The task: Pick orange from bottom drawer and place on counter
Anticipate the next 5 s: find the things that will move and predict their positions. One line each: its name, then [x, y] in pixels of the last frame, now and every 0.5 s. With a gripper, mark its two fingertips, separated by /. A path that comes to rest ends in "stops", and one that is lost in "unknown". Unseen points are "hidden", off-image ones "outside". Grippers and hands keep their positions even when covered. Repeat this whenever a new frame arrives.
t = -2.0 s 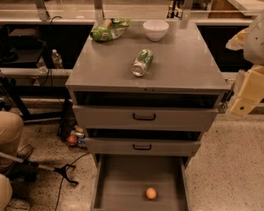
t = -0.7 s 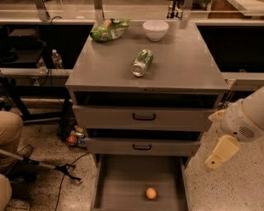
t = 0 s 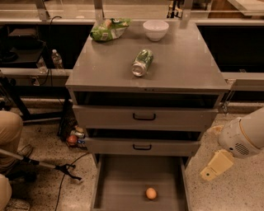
robot gripper with cream fingers: [206, 131]/[200, 179] [203, 134]/[197, 179] [193, 139]/[186, 182] [183, 145]/[174, 185] [179, 150]/[169, 188] [176, 153]/[166, 189] [171, 157]/[161, 190] [168, 161]/[158, 191] [167, 164]/[157, 194] [167, 167]/[155, 197] [165, 169]/[153, 199]

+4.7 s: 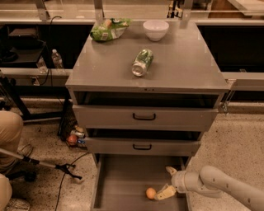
orange: [151, 193] [151, 193] [151, 193] [151, 193] [151, 193] [151, 193] [151, 193] [151, 194] [151, 193] [151, 191] [151, 185]
robot gripper with cream fingers: [166, 168]/[155, 198] [164, 170]/[152, 200] [162, 172]/[149, 202] [160, 174]/[147, 204] [159, 176]/[146, 205] [157, 177]/[145, 206] [156, 179]/[145, 207] [148, 185]/[143, 200] [146, 187]/[144, 197] [146, 185]/[144, 194] [145, 180]/[145, 189]

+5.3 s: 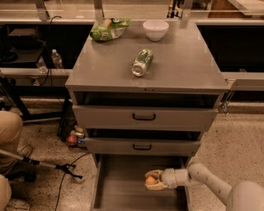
orange: [151, 181] [149, 183] [148, 183] [146, 178] [144, 172] [145, 170] [149, 164] [149, 156] [150, 150] [154, 142] [162, 130]
robot gripper with cream fingers: [145, 176]/[145, 185] [143, 178]/[144, 188] [141, 178]/[143, 188] [139, 172]/[141, 184] [137, 166]/[138, 179] [138, 163]/[139, 176] [141, 158]/[142, 171] [141, 149]/[142, 162] [141, 143]/[142, 156] [146, 135]/[146, 148] [154, 122]/[153, 136]

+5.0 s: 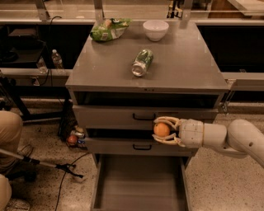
orange: [162, 130] [163, 126] [168, 118] [171, 107] [172, 95] [171, 84] [170, 74] [170, 64] [170, 62] [167, 64] [166, 64]
robot gripper with cream fingers: [154, 122]/[153, 136] [156, 118]/[154, 132] [160, 110]/[158, 124] [164, 98]/[161, 112] [164, 86]/[162, 100] [164, 75]/[161, 88] [163, 65]/[160, 78] [163, 56]/[160, 67] [164, 53]/[160, 64] [161, 56]/[158, 65] [160, 56]/[156, 66]

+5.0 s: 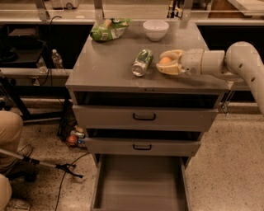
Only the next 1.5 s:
robot gripper with cream fingers: [160, 56]/[156, 66] [163, 53]/[156, 72] [166, 50]/[155, 79] [175, 48]/[161, 82]

